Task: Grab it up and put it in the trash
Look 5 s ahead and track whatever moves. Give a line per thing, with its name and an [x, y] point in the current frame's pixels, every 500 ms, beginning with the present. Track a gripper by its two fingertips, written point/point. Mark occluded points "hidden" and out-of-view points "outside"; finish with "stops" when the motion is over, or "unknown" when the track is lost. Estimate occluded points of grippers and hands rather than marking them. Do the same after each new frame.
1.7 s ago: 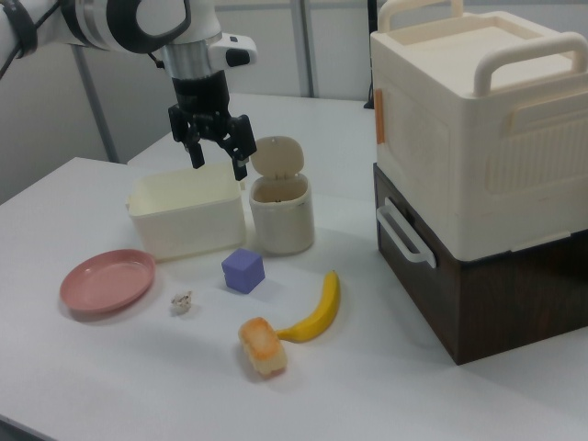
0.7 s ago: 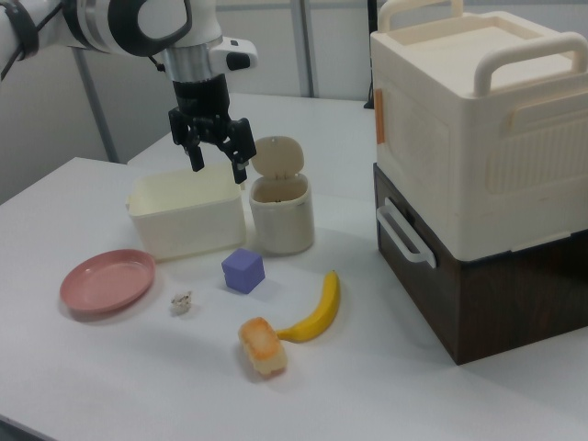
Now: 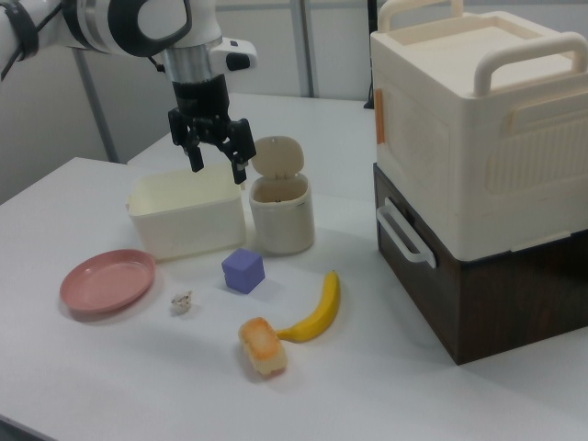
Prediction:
gripper: [240, 181]/[201, 171] [240, 181]/[201, 171] [240, 181]/[201, 171] [240, 181]/[200, 171] [237, 181]/[198, 171] [237, 181]/[198, 171] [227, 211]/[189, 212] [231, 233]/[198, 242] [214, 258]/[181, 269] [203, 277]/[168, 288] [195, 290]/[160, 304]

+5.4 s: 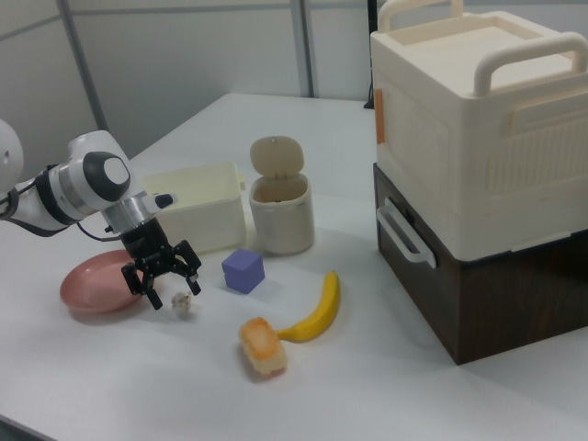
crumpled paper ball: [182, 302] [182, 302] [183, 303] [186, 304] [192, 292] [207, 260] [227, 226] [247, 192] hidden hidden hidden
gripper: [197, 294]/[161, 307] [202, 284]/[167, 297] [202, 289]/[169, 301] [194, 298]/[179, 304] [190, 298]/[185, 300] [205, 242]/[199, 244] [223, 196]/[216, 196] [248, 172]/[243, 171] [265, 174]/[261, 172] [272, 168]/[269, 166] [280, 173]/[259, 162]

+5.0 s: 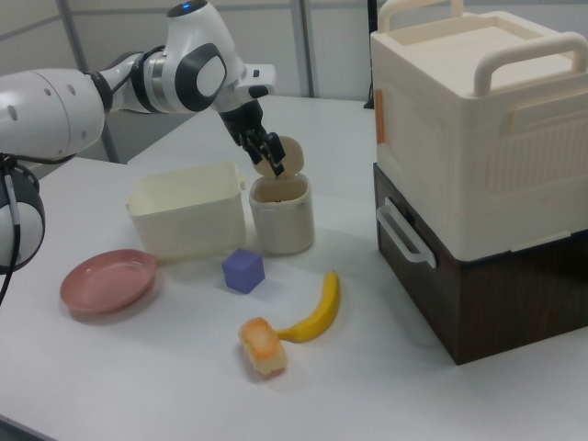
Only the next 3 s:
gripper: [280, 173]/[260, 163] [285, 179]/[253, 174] [277, 177]/[238, 178] [276, 155]/[234, 150] [249, 162]/[208, 153] [227, 177]/[189, 165] [226, 179]/[189, 167]

